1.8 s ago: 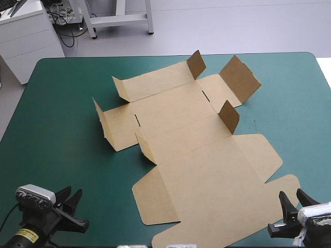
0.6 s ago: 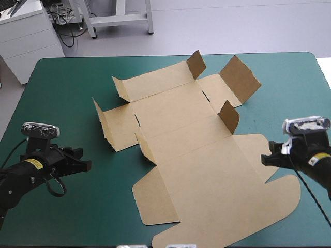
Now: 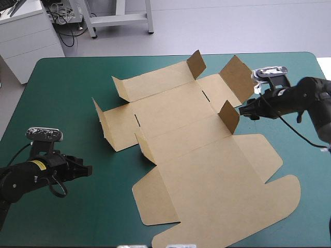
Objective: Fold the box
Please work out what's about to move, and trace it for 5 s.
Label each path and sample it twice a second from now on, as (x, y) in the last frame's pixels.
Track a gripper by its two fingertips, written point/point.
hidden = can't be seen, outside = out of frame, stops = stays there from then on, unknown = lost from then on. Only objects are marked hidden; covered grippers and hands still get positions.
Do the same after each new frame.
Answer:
brown cardboard box: (199, 154) (199, 154) (201, 153) (202, 153) (192, 166) (196, 169) (200, 172) stops
left gripper: (71, 158)/(82, 160) (70, 162)/(80, 166) (69, 163)/(80, 166) (69, 163)/(79, 167) (67, 163)/(77, 167) (63, 161)/(74, 164) (60, 158)/(71, 162) (67, 166)/(75, 174) (79, 180)/(83, 193) (88, 191)/(91, 208) (91, 196)/(97, 212)
right gripper: (252, 118)/(250, 101) (227, 114)/(234, 107) (228, 113)/(233, 109) (228, 112)/(230, 110) (190, 114)/(191, 111) (189, 116)/(191, 112) (188, 119)/(190, 113) (210, 115)/(210, 104) (242, 107)/(241, 91) (265, 105)/(262, 84) (267, 113)/(262, 93)

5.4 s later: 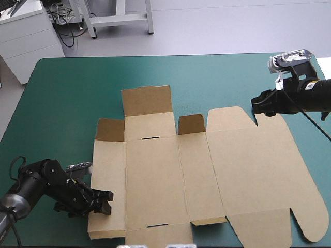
brown cardboard box: (204, 173) (216, 169) (217, 169) (210, 164) (200, 156) (190, 156) (192, 159) (200, 162) (203, 166) (207, 165) (210, 165)
left gripper: (98, 199)/(110, 213) (128, 193)/(135, 192) (125, 194)/(131, 194) (117, 176)/(122, 177) (109, 145)/(112, 146) (113, 113)/(116, 114) (143, 89)/(144, 91) (166, 85)/(166, 87) (173, 93)/(174, 96) (178, 95)/(178, 98) (181, 95)/(181, 99)
right gripper: (268, 115)/(264, 93) (268, 115)/(264, 93) (268, 115)/(264, 93) (268, 114)/(264, 93) (269, 113)/(265, 92) (269, 113)/(265, 91) (280, 115)/(275, 93) (297, 117)/(293, 95) (305, 110)/(303, 88) (299, 89)/(299, 68) (290, 85)/(290, 66)

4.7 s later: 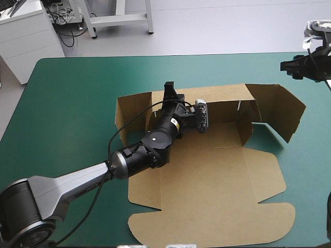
left gripper: (180, 95)/(180, 98) (182, 96)/(182, 100) (185, 98)/(185, 101) (187, 99)/(187, 103) (187, 99)/(187, 103) (187, 99)/(187, 103) (188, 98)/(188, 102) (189, 98)/(189, 101) (191, 97)/(191, 102) (203, 98)/(205, 114) (222, 100)/(226, 119)
right gripper: (295, 78)/(296, 58) (286, 89)/(286, 72) (277, 101)/(275, 87) (268, 112)/(265, 102) (259, 126)/(259, 119) (249, 136)/(253, 132) (244, 133)/(246, 130) (247, 127)/(251, 125) (251, 120)/(256, 120) (250, 118)/(255, 118) (251, 115)/(256, 115)

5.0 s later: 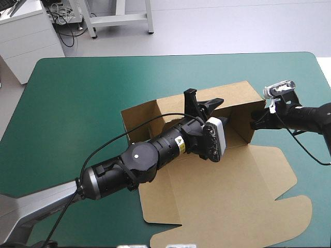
brown cardboard box: (215, 166) (215, 166) (215, 165) (219, 159) (215, 158) (206, 158) (206, 152) stops
left gripper: (223, 100)/(228, 120) (194, 76)/(209, 91) (101, 64)/(122, 68) (52, 100)/(68, 105) (27, 120)/(39, 125) (27, 120)/(39, 125) (28, 120)/(40, 125) (29, 120)/(42, 125) stops
right gripper: (251, 115)/(257, 115) (252, 115)/(258, 114) (254, 114)/(259, 113) (265, 105)/(270, 104) (257, 101)/(262, 101) (237, 96)/(243, 95) (226, 80)/(242, 77) (224, 82)/(241, 78) (225, 92)/(247, 87) (223, 101)/(244, 97) (233, 100)/(238, 98)

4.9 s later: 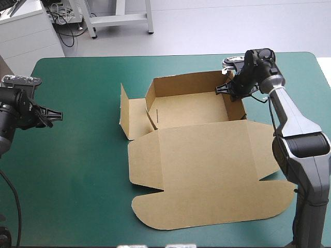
brown cardboard box: (206, 152) (206, 152) (200, 129) (194, 108) (191, 110) (192, 112) (199, 111) (199, 111) (198, 112) (195, 115) (193, 120)
left gripper: (31, 119)/(43, 125) (32, 120)/(45, 125) (44, 109)/(52, 119) (58, 98)/(60, 113) (92, 89)/(93, 99) (121, 78)/(121, 82) (129, 61)/(129, 65) (135, 57)/(135, 61) (138, 59)/(139, 64) (138, 60)/(139, 65) (151, 64)/(151, 69)
right gripper: (232, 100)/(238, 98) (233, 99)/(238, 97) (241, 78)/(246, 77) (248, 59)/(252, 57) (244, 60)/(249, 58) (241, 62)/(247, 60) (241, 65)/(246, 63) (242, 65)/(247, 63) (241, 66)/(246, 64) (238, 68)/(243, 66) (235, 71)/(240, 69)

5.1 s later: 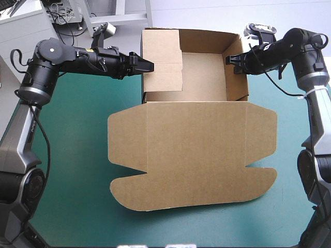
brown cardboard box: (192, 121) (191, 125) (188, 124) (185, 132) (182, 141) (179, 150) (177, 151) stops
left gripper: (154, 65)/(154, 69) (149, 65)/(149, 70) (144, 76)/(150, 80) (140, 84)/(147, 88) (138, 93)/(143, 95) (135, 101)/(139, 102) (131, 100)/(140, 102) (128, 99)/(142, 101) (110, 79)/(127, 81) (100, 99)/(108, 105) (77, 143)/(87, 146)
right gripper: (234, 71)/(239, 69) (232, 73)/(237, 71) (230, 74)/(235, 73) (226, 82)/(231, 81) (222, 91)/(226, 90) (217, 101)/(221, 100) (214, 101)/(223, 100) (211, 100)/(226, 98) (213, 86)/(233, 84) (223, 78)/(242, 76) (216, 84)/(236, 81)

